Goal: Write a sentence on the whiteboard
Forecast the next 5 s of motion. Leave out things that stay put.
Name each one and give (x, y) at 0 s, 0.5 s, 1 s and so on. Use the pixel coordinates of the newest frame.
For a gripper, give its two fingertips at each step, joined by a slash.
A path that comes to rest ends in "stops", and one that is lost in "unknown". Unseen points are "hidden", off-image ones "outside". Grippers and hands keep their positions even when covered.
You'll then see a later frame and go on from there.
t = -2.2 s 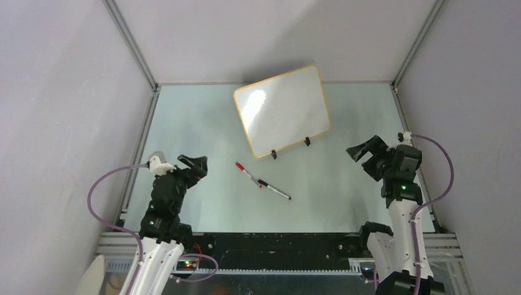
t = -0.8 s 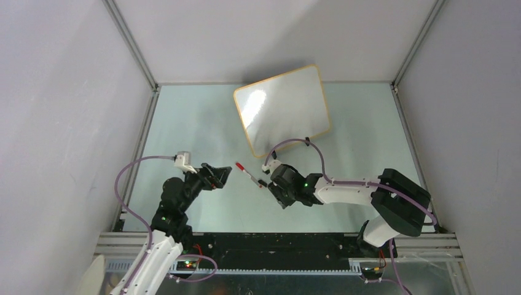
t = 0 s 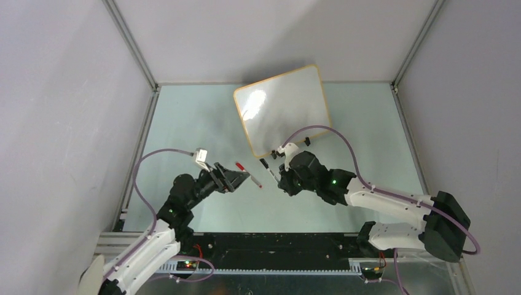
black marker with white barrel: (273, 174) (268, 185) (267, 187) (266, 186) (264, 178) (261, 168) (262, 162) (263, 161) (263, 162) (273, 165) (292, 170)
black marker cap: (264, 163) (256, 171) (255, 173) (254, 172) (248, 165) (243, 156) (244, 152) (245, 150) (237, 149) (223, 156) (213, 173)
robot's left gripper: (238, 173)/(248, 173) (249, 169)/(257, 168) (254, 169)/(256, 169) (256, 167)/(256, 167) (249, 160)/(249, 160) (242, 150)/(242, 150) (243, 145)/(243, 145) (246, 145)/(246, 145) (244, 146)/(244, 146) (210, 140)/(210, 140) (212, 171)/(212, 171)
robot's right gripper: (280, 185)/(280, 185) (274, 191)/(274, 191) (272, 192)/(272, 192) (267, 194)/(276, 184) (270, 182)/(284, 173) (267, 171)/(279, 166) (262, 162)/(269, 159) (261, 159)/(264, 157) (261, 159)/(261, 159) (273, 164)/(273, 163) (291, 169)/(292, 169)

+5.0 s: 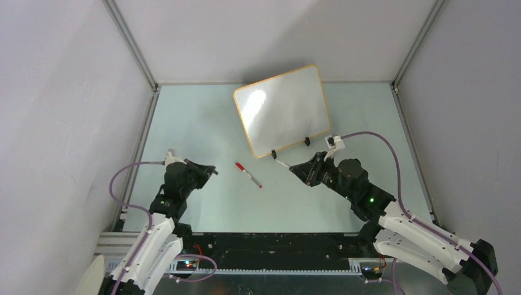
black marker with white barrel: (291, 169) (299, 178) (309, 177) (314, 177) (315, 166) (314, 150) (313, 136) (314, 144) (314, 152) (311, 152) (308, 153)
black marker cap: (213, 171) (212, 193) (216, 189) stops
robot's left gripper: (212, 168)/(212, 168) (211, 189)/(211, 189) (216, 186)/(218, 185) (214, 185)/(220, 182) (216, 175)/(233, 170) (218, 169)/(236, 169) (217, 163)/(235, 166) (218, 151)/(236, 151) (218, 139)/(237, 140) (223, 134)/(242, 138) (226, 124)/(243, 126)
robot's right gripper: (291, 168)/(292, 167) (296, 178)/(297, 178) (303, 175)/(304, 175) (308, 177)/(310, 177) (318, 170)/(320, 170) (313, 160)/(314, 160) (309, 135)/(310, 135) (307, 142)/(308, 142) (313, 149)/(314, 148) (310, 150)/(311, 150) (306, 150)/(307, 150)

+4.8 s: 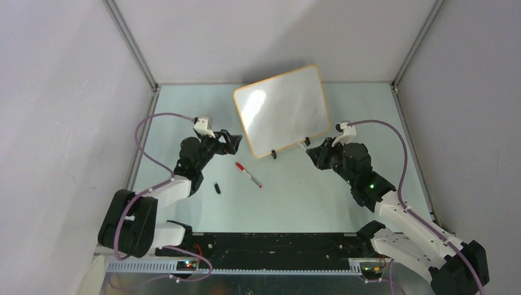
yellow-framed whiteboard: (282, 112) (282, 112) (282, 112) (282, 112) (283, 116) (288, 124) (292, 129) stops
robot's left gripper: (222, 133)/(240, 135) (225, 115)/(240, 116) (240, 109)/(246, 110) (248, 109)/(248, 109) (250, 115)/(250, 115) (254, 123)/(254, 123) (256, 131)/(256, 133) (242, 120)/(251, 123) (218, 101)/(234, 101) (179, 67)/(198, 60) (214, 82)/(227, 80)

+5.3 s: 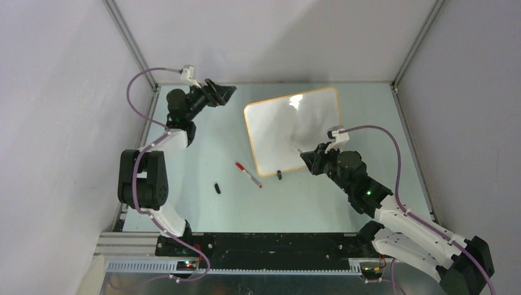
black marker with white barrel: (305, 156) (303, 157) (301, 157) (294, 149) (282, 136) (271, 125) (270, 122) (269, 119) (269, 114) stops
robot's left gripper: (223, 87)/(235, 87) (230, 97)/(242, 99) (235, 101)/(244, 105) (240, 102)/(246, 105) (247, 103)/(249, 104) stops
robot's right gripper: (302, 154)/(304, 153) (299, 155)/(300, 154) (298, 155)/(299, 155) (284, 135)/(285, 135) (275, 123)/(277, 122) (267, 123)/(268, 123) (265, 118)/(266, 117) (265, 119)/(267, 118) (266, 112)/(268, 112) stops

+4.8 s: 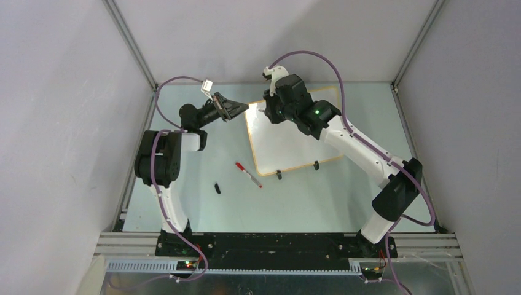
black marker with white barrel: (271, 112) (265, 116) (261, 115) (257, 113) (256, 114) (255, 115) (256, 117) (258, 123) (260, 116) stops
robot's right gripper: (268, 112)/(269, 111) (262, 116)/(263, 115) (258, 115)/(259, 114) (256, 113)/(257, 113) (256, 114)/(257, 114) (256, 115)/(258, 115) (257, 117)/(258, 117) (260, 123)/(261, 122) (261, 116)/(263, 115) stops

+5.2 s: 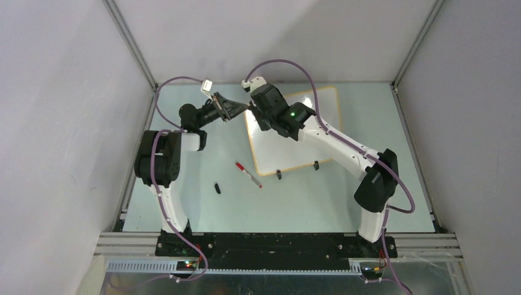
black marker with white barrel: (261, 117) (263, 114) (264, 110) (267, 113) (270, 115) (270, 116) (271, 116) (270, 112) (271, 112) (274, 119) (274, 121)
robot's right gripper: (263, 119)/(264, 118) (265, 122)/(266, 121) (266, 112)/(267, 112) (266, 113)/(267, 112) (272, 116)/(273, 115) (271, 116)/(273, 115) (271, 116)/(272, 116) (267, 107)/(269, 107) (265, 111)/(266, 110) (271, 117)/(272, 117) (271, 122)/(273, 121)

